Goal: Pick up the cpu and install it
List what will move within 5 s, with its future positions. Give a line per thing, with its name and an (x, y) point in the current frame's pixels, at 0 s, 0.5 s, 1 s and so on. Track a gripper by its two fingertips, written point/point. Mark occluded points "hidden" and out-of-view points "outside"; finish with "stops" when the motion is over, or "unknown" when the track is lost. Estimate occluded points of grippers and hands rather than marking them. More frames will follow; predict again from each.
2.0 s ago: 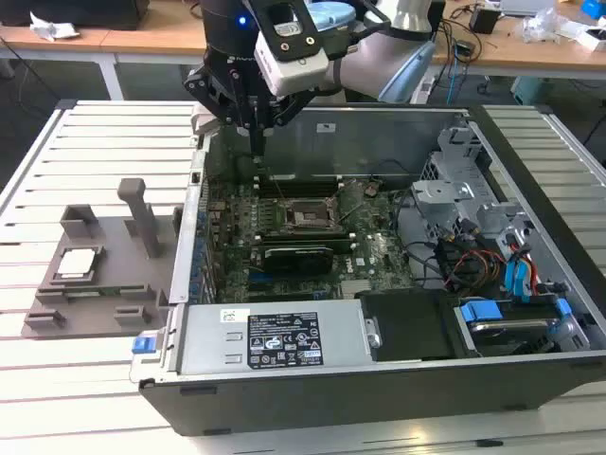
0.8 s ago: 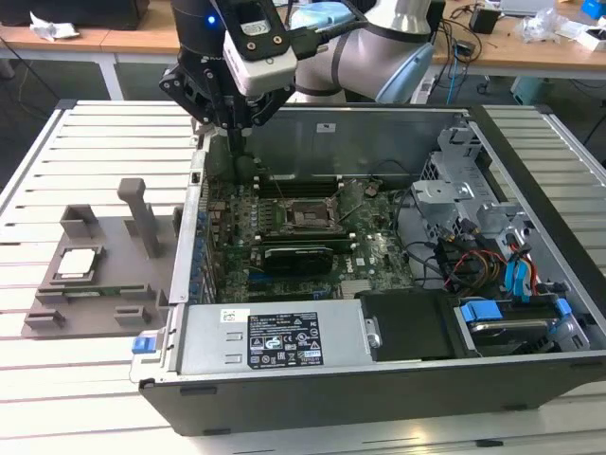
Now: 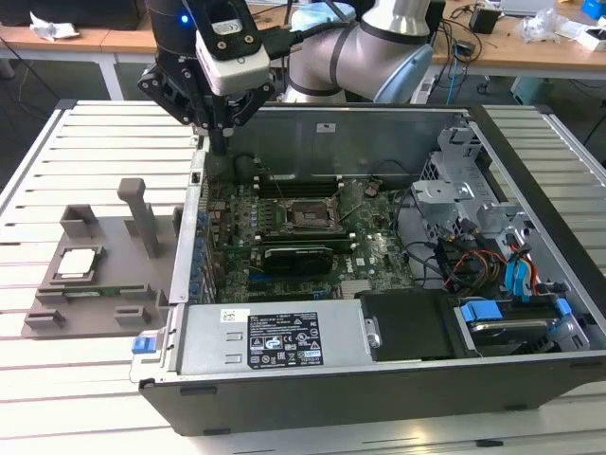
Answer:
gripper: (224, 155)/(223, 155) (216, 156)/(215, 156) (209, 156)/(208, 156) (203, 156)/(202, 156) (197, 156)/(196, 156) (191, 156)/(191, 156) (184, 156)/(184, 156) (178, 156)/(177, 156) (171, 156)/(171, 156) (166, 156)/(165, 156) (160, 156)/(160, 156)

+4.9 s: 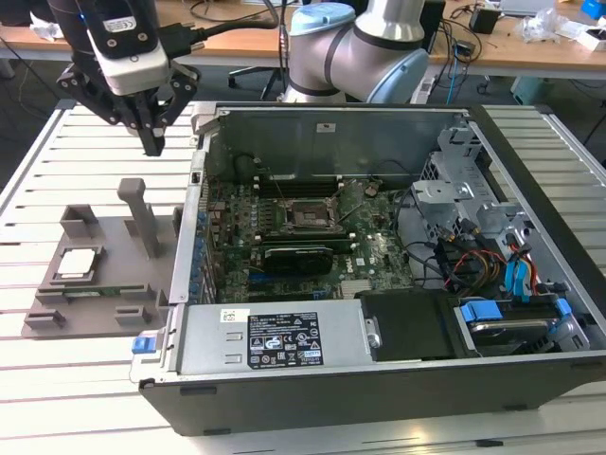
gripper: (161, 156)/(160, 156) (156, 156)/(156, 156) (152, 156)/(151, 156) (146, 156)/(146, 156) (142, 156)/(141, 156) (138, 156)/(137, 156) (130, 156)/(130, 156) (124, 156)/(123, 156) (116, 156)/(115, 156) (110, 156)/(109, 156) (102, 156)/(102, 156)

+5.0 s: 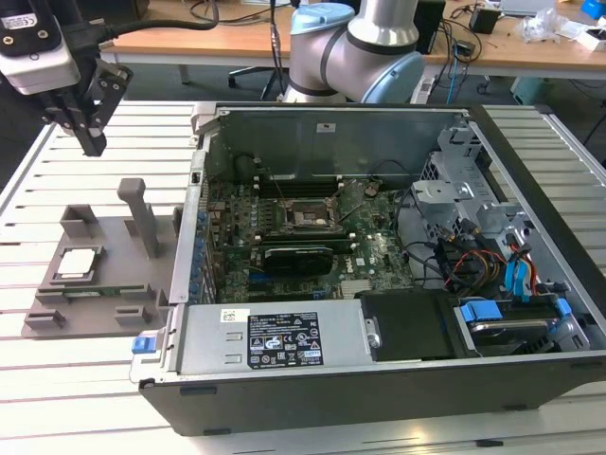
gripper: (102, 156)/(102, 156) (96, 156)/(95, 156) (90, 157)/(89, 156) (84, 157)/(83, 157) (77, 157)/(76, 157) (70, 157)/(69, 157) (63, 157)/(62, 157) (55, 157)/(54, 157) (48, 157)/(47, 157) (40, 157)/(40, 157) (32, 157)/(31, 157)

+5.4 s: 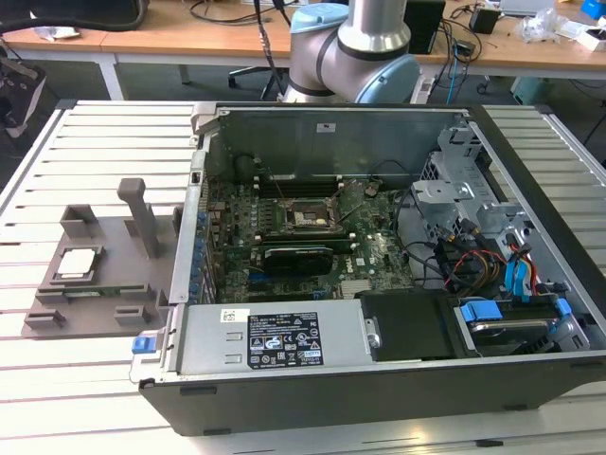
gripper: (26, 157)/(26, 157) (17, 157)/(16, 157) (11, 157)/(10, 157) (11, 157)/(10, 157) (11, 157)/(10, 157) (10, 157)/(10, 157) (10, 157)/(10, 157) (13, 157)/(6, 157) (23, 157)/outside (33, 156)/outside (39, 154)/outside

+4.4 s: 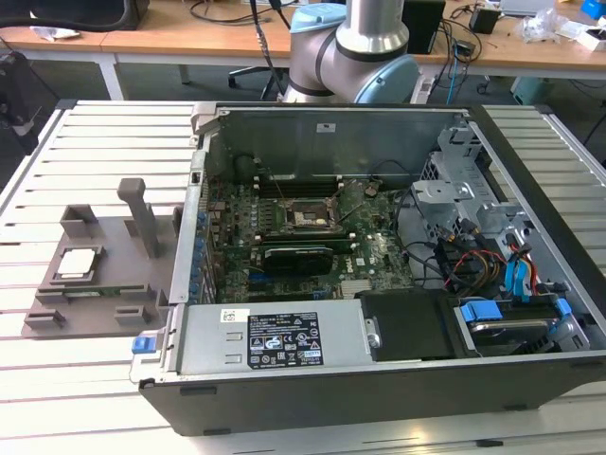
gripper: (33, 156)/outside (39, 153)/outside (37, 158)/outside (37, 158)/outside (39, 161)/outside (41, 164)/outside (42, 167)/outside (44, 170)/outside (47, 174)/outside (48, 177)/outside (49, 179)/outside

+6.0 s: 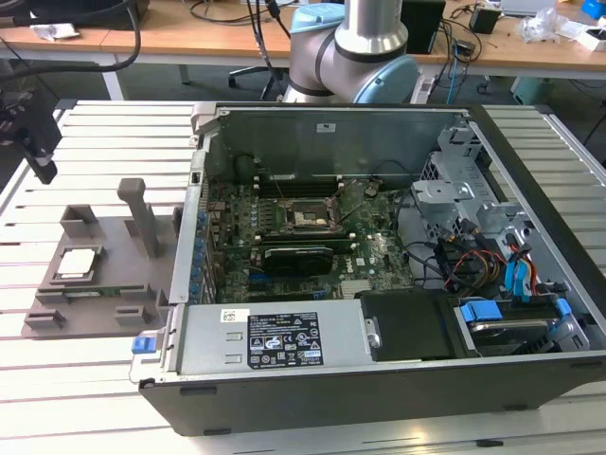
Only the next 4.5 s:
gripper: (52, 184)/outside (54, 186)/outside (55, 189)/outside (56, 190)/outside (57, 191)/outside (58, 193)/outside (59, 195)/outside (60, 197)/outside stops

